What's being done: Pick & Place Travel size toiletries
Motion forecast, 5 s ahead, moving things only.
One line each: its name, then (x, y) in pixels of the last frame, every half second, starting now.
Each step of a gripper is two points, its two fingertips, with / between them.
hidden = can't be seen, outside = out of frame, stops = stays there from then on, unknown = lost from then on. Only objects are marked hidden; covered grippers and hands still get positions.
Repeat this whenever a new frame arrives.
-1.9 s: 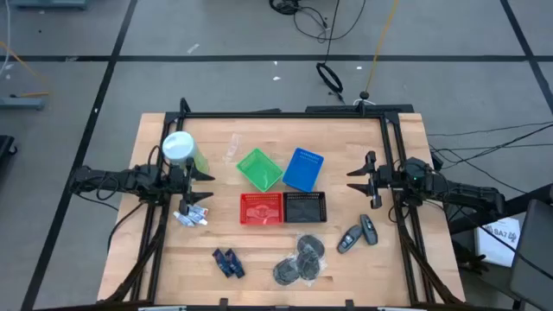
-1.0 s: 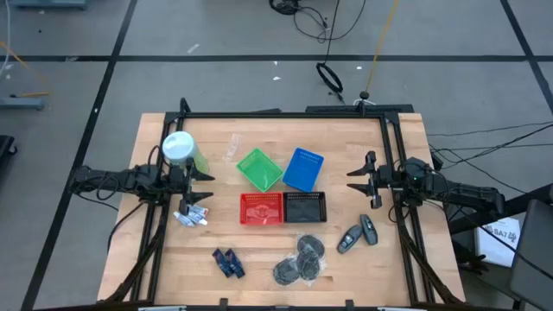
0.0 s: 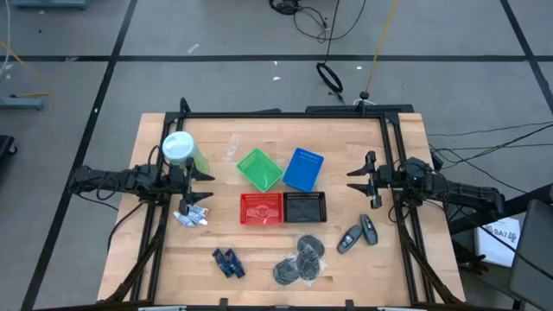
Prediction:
robot's right gripper: (347, 184)/(346, 176) (347, 184)/(346, 176) (347, 184)/(346, 176) (347, 184)/(346, 176) (353, 177)/(350, 170) (353, 165)/(353, 158) (375, 179)/(369, 171) (359, 183)/(350, 168) (363, 208)/(373, 198) (368, 227)/(382, 218) (359, 230)/(373, 221)

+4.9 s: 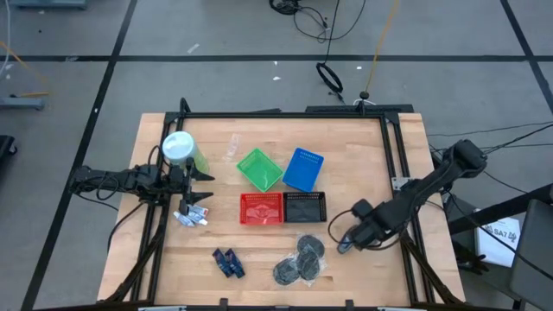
dark grey deodorant bottle: hidden hidden hidden (363, 229) (362, 228) (348, 211) (333, 194) (319, 175) (308, 162) (305, 164) (306, 169)
robot's right gripper: (360, 231)/(374, 222) (360, 233)/(374, 224) (357, 232)/(370, 225) (359, 234)/(371, 227) (361, 236)/(369, 229) (345, 233)/(349, 225) (326, 210)/(329, 197) (308, 175)/(313, 164) (299, 162)/(304, 153) stops

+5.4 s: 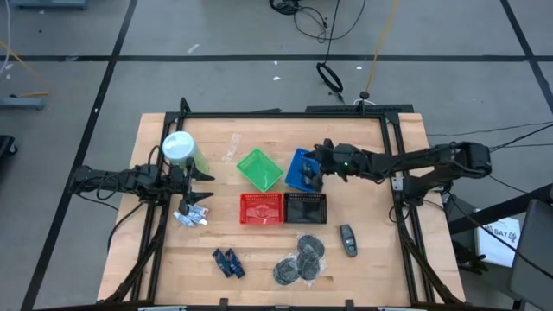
dark grey deodorant bottle: (348, 240) (348, 240) (348, 240) (348, 240) hidden hidden (313, 220) (308, 205) (300, 176) (325, 164) (333, 161)
robot's right gripper: (296, 166)/(301, 153) (317, 195)/(320, 180) (348, 229)/(357, 219) (340, 247)/(348, 236) (339, 244)/(346, 233) (341, 248)/(346, 239) (319, 239)/(322, 229) (293, 200)/(297, 190) (291, 178)/(295, 168) (323, 167)/(327, 155) (331, 160)/(339, 153)

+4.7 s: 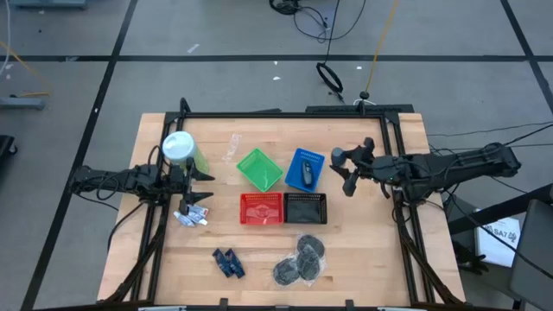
dark grey deodorant bottle: (338, 158) (329, 164) (319, 166) (309, 168) (301, 169) stops
robot's right gripper: (332, 161)/(338, 151) (321, 164)/(328, 158) (301, 168)/(307, 163) (294, 163)/(301, 158) (293, 166)/(302, 159) (286, 170)/(292, 161) (294, 213)/(287, 200) (340, 252)/(326, 236) (346, 223)/(338, 206) (356, 206)/(350, 190) (360, 195)/(356, 180)

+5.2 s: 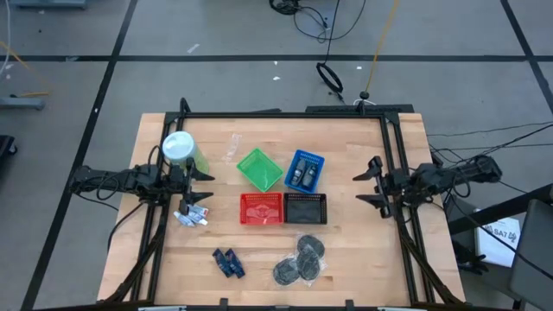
robot's right gripper: (360, 192)/(356, 176) (363, 185)/(361, 173) (360, 187)/(358, 175) (361, 185)/(360, 173) (359, 187)/(358, 177) (353, 201)/(349, 191) (325, 251)/(319, 236) (306, 268)/(302, 253) (302, 269)/(297, 256) (301, 267)/(298, 259) (299, 264)/(299, 263)

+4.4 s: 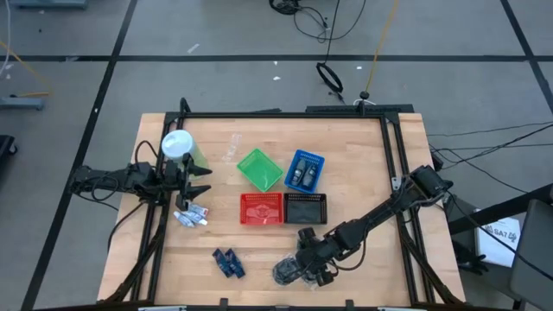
plastic-wrapped black disc: (308, 268) (307, 269) (306, 271) (304, 265) (300, 230) (298, 208) stops
robot's right gripper: (301, 268)/(298, 259) (299, 263)/(299, 263) (298, 265)/(298, 265) (298, 259)/(298, 259) (297, 210)/(297, 210) (298, 196)/(298, 196) (300, 197)/(300, 197) (299, 199)/(300, 196) (304, 231)/(301, 220) (319, 236)/(315, 219) (316, 244)/(312, 228)

